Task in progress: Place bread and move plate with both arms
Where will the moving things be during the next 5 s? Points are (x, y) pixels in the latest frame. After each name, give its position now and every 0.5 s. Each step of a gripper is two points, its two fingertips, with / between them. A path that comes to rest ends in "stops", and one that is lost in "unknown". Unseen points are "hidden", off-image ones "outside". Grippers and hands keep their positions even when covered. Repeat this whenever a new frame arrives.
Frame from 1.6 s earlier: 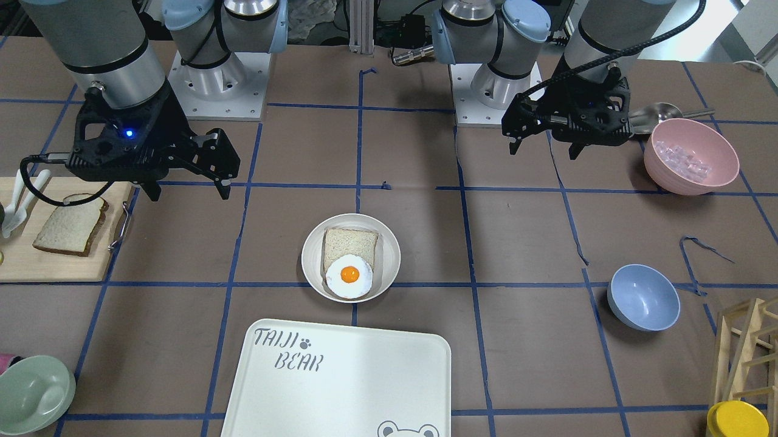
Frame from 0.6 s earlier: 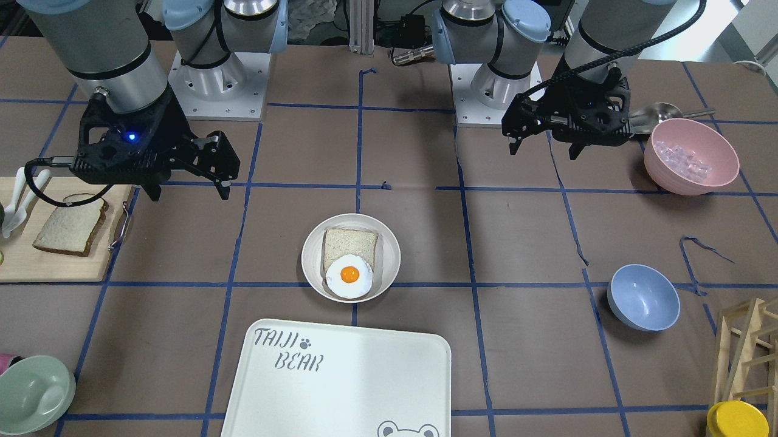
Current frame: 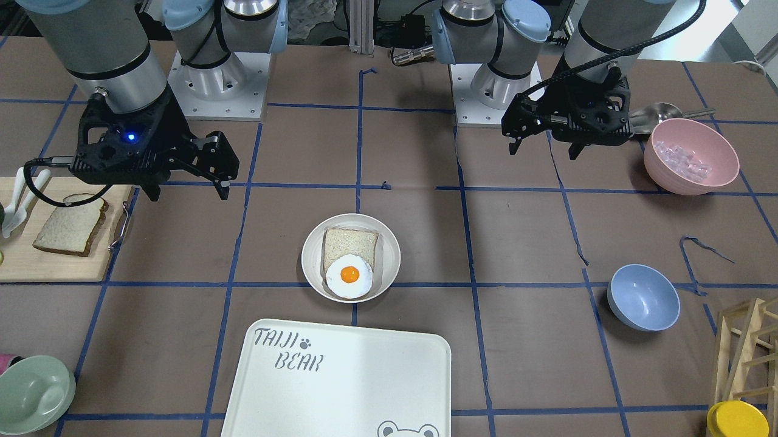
bread slice with brown crust: (70, 225) (70, 225) (70, 225) (70, 225) (70, 225) (70, 225) (70, 225) (70, 225) (66, 227) (78, 229) (110, 230)
robot's left gripper: (568, 159)/(514, 154) (569, 163)/(515, 158) (569, 163)/(515, 159) (569, 164)/(514, 159) (568, 164)/(514, 160) (572, 166)/(518, 162) (578, 169)/(525, 167) (573, 167)/(520, 164) (563, 170)/(510, 164) stops
robot's right gripper: (224, 195)/(161, 196) (224, 195)/(161, 196) (205, 198)/(141, 196) (137, 213)/(77, 201) (117, 240)/(69, 224) (105, 232)/(72, 220) (104, 224)/(84, 217) (103, 222)/(88, 217) (93, 218)/(92, 217) (80, 211)/(78, 210) (86, 192)/(84, 192)

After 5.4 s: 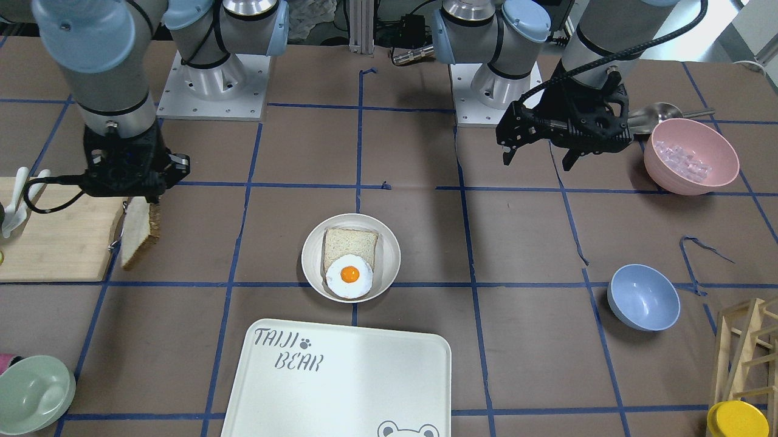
bread slice with brown crust: (137, 232) (214, 242) (291, 253) (336, 259) (341, 261) stops
robot's left gripper: (561, 168)/(507, 162) (561, 168)/(507, 162) (560, 168)/(507, 162) (560, 168)/(506, 162) (560, 168)/(507, 163) (560, 168)/(507, 163) (564, 170)/(511, 165) (572, 172)/(519, 170) (545, 206)/(495, 206) (480, 247)/(434, 245) (441, 266)/(397, 263)
robot's right gripper: (155, 198)/(153, 198) (260, 214)/(258, 214) (330, 226)/(328, 226) (352, 231)/(351, 231) (355, 232)/(352, 232) (376, 232)/(353, 229) (342, 238)/(288, 236) (242, 235)/(177, 237) (219, 209)/(151, 212) (221, 182)/(152, 184) (217, 183)/(148, 185)

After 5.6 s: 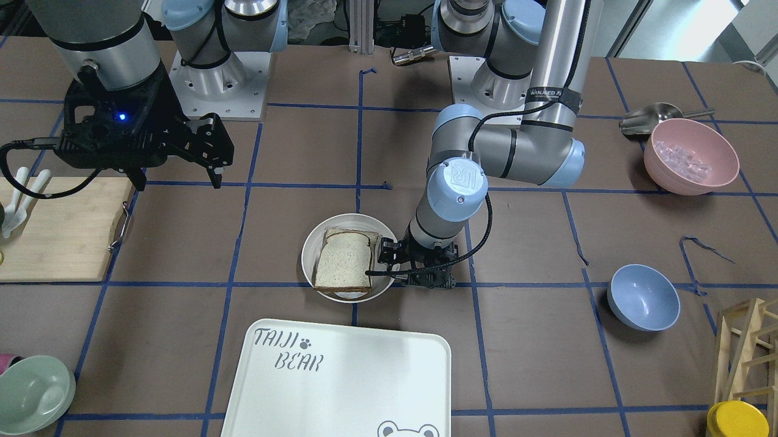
bread slice with brown crust: (344, 262) (344, 262) (344, 267) (344, 275) (344, 285) (341, 306) (332, 362) (327, 387) (326, 394) stops
round white plate: (351, 257) (351, 257) (352, 260) (353, 266) (354, 273) (353, 291) (348, 346) (342, 375) (340, 381) stops
square pale bread slice: (350, 252) (350, 252) (350, 256) (351, 261) (351, 268) (349, 286) (345, 341) (342, 369) (339, 374) stops
fried egg: (349, 276) (349, 276) (351, 279) (356, 285) (359, 293) (359, 315) (350, 374) (343, 403) (341, 408) stops
robot's left gripper: (426, 272)/(388, 268) (414, 273)/(387, 270) (402, 273)/(386, 271) (397, 274)/(395, 273) (407, 270)/(405, 269) (409, 294)/(407, 294) (405, 355)/(403, 354) (397, 394)/(395, 393) (400, 402)/(386, 397) (443, 385)/(394, 376) (518, 323)/(464, 319)

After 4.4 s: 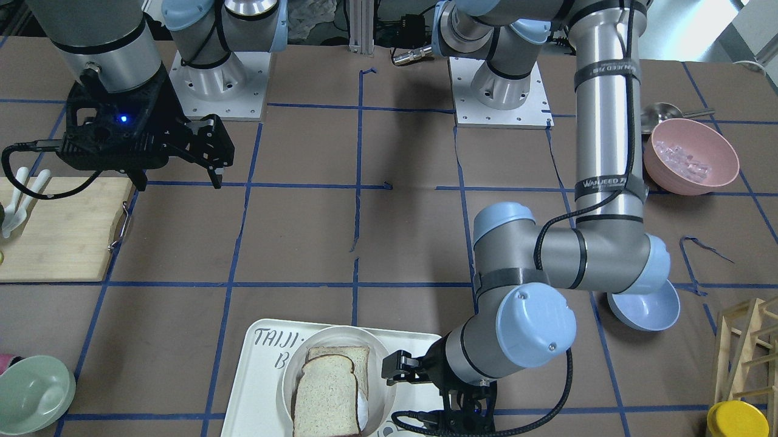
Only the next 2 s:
robot's left gripper: (437, 390)/(391, 381) (504, 334)/(451, 330) (569, 251)/(512, 250) (563, 184)/(509, 184) (567, 157)/(513, 161)

